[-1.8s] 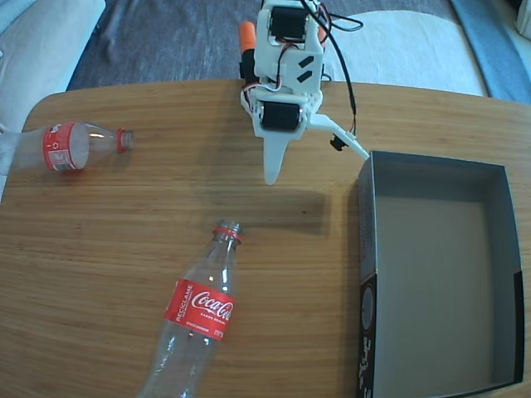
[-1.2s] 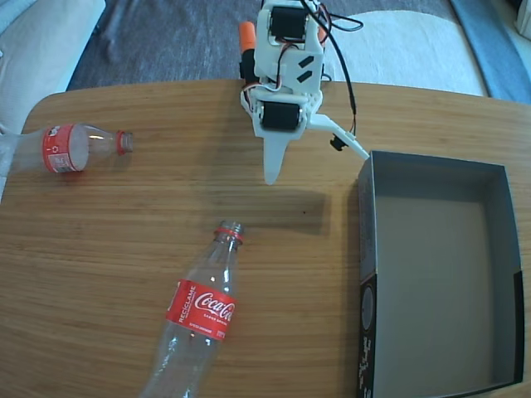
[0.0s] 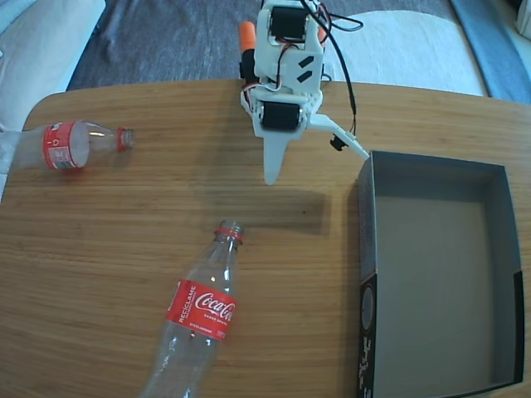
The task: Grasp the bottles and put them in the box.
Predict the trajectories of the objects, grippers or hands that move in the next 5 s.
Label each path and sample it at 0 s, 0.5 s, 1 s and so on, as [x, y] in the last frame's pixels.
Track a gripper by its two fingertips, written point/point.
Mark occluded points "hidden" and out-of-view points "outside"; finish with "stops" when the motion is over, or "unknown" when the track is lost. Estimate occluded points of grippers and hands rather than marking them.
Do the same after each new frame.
gripper: [271, 181]/[271, 181] [271, 181]/[271, 181] [271, 181]/[271, 181] [270, 172]/[270, 173] [266, 188]/[266, 189] [259, 201]/[260, 201] [264, 183]/[264, 184] [276, 184]/[276, 184] [262, 203]/[282, 213] [241, 201]/[300, 238] [215, 211]/[278, 233]

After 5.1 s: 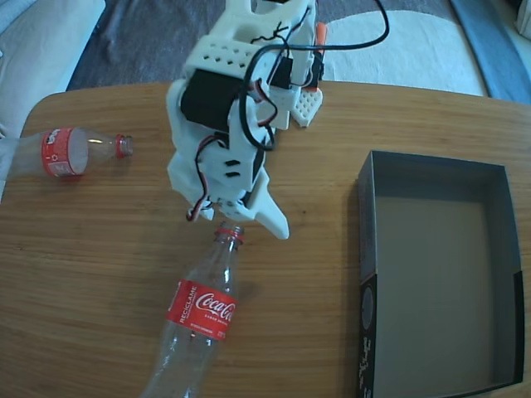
clear Coca-Cola bottle with red label: [193, 323] [193, 323] [193, 323] [193, 323] [192, 323] [183, 324] [176, 325] [170, 324] [212, 323] [336, 314] [450, 294]
clear Coca-Cola bottle with red label: [56, 153] [56, 154] [56, 154] [56, 153] [56, 153] [56, 153] [56, 153] [57, 152] [58, 147] [60, 139] [59, 142]
gripper: [215, 218]/[278, 239] [215, 235]/[274, 255] [207, 245]/[264, 266] [211, 250]/[266, 270] [212, 252]/[237, 261] [210, 249]/[227, 256] [215, 245]/[232, 252] [228, 239]/[245, 251] [288, 235]/[306, 248] [359, 230]/[379, 239] [431, 193]/[451, 195]

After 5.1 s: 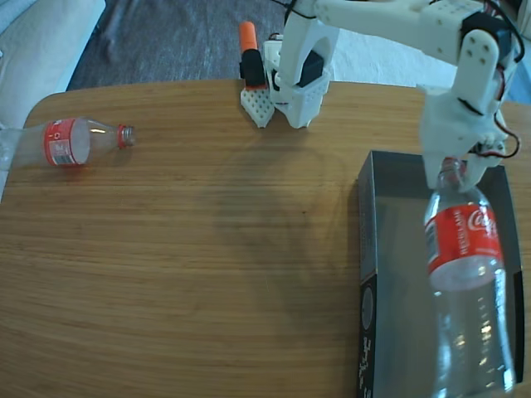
clear Coca-Cola bottle with red label: [468, 290] [464, 282] [446, 287] [428, 301] [418, 305] [422, 299] [429, 291] [425, 294] stops
clear Coca-Cola bottle with red label: [59, 143] [56, 154] [56, 158] [58, 149] [59, 141] [58, 145] [57, 149] [58, 145] [59, 142] stops
gripper: [436, 189]/[455, 190] [423, 175]/[440, 175] [418, 184]/[434, 185] [408, 201]/[423, 203] [403, 204]/[418, 207] [403, 203]/[419, 205] [406, 182]/[422, 184] [409, 184]/[425, 185] [399, 192]/[415, 194] [399, 200]/[415, 201] [397, 200]/[413, 201]

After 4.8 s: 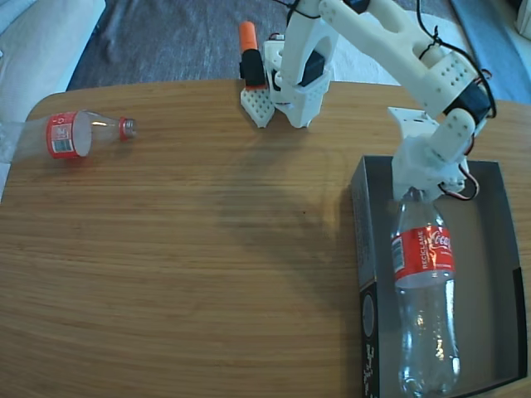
clear Coca-Cola bottle with red label: [426, 298] [418, 291] stops
clear Coca-Cola bottle with red label: [61, 136] [57, 150] [57, 154] [58, 147] [60, 136] [60, 137] [57, 148] [56, 155] [56, 156] [58, 144] [60, 138]
gripper: [398, 200]/[414, 201] [393, 198]/[411, 199] [397, 206]/[426, 210] [385, 226]/[418, 245] [286, 215]/[302, 247] [222, 163]/[231, 193] [178, 137]/[176, 166] [161, 123]/[155, 151] [158, 108]/[140, 157] [146, 112]/[137, 159] [142, 106]/[127, 149]

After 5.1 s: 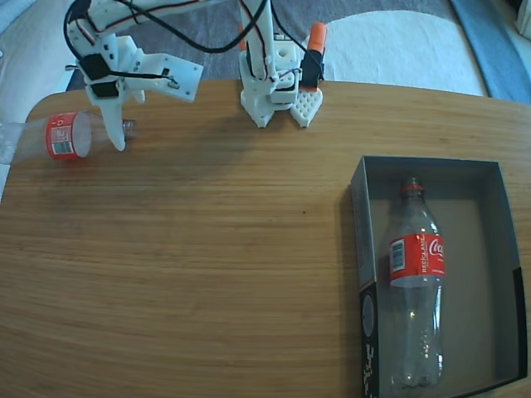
clear Coca-Cola bottle with red label: [60, 137] [58, 149] [56, 159] [56, 156] [58, 148] [58, 148] [57, 151] [61, 138] [57, 145] [40, 169] [25, 234]
gripper: [139, 106]/[124, 149] [129, 113]/[113, 156] [126, 119]/[111, 162] [122, 126]/[110, 170] [127, 132]/[117, 175] [122, 130]/[110, 173] [123, 132]/[116, 157] [123, 131]/[119, 145] [124, 135]/[120, 148] [104, 154]/[103, 169] [116, 212]/[118, 230]

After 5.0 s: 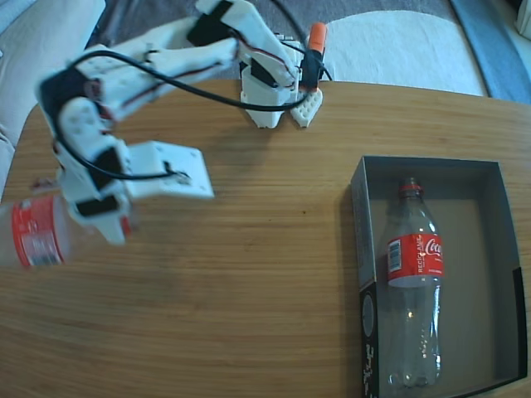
clear Coca-Cola bottle with red label: [25, 234] [88, 306] [175, 316] [265, 308] [385, 287] [487, 268] [512, 261] [503, 269] [500, 276] [497, 284] [495, 290]
gripper: [116, 212]/[118, 230] [194, 263]/[204, 281] [268, 232]/[284, 247] [337, 217]/[356, 229] [411, 184]/[431, 191] [463, 156]/[482, 157] [483, 165]/[499, 165] [471, 176]/[486, 176] [466, 179]/[481, 180] [463, 199]/[477, 200] [461, 202]/[475, 201]

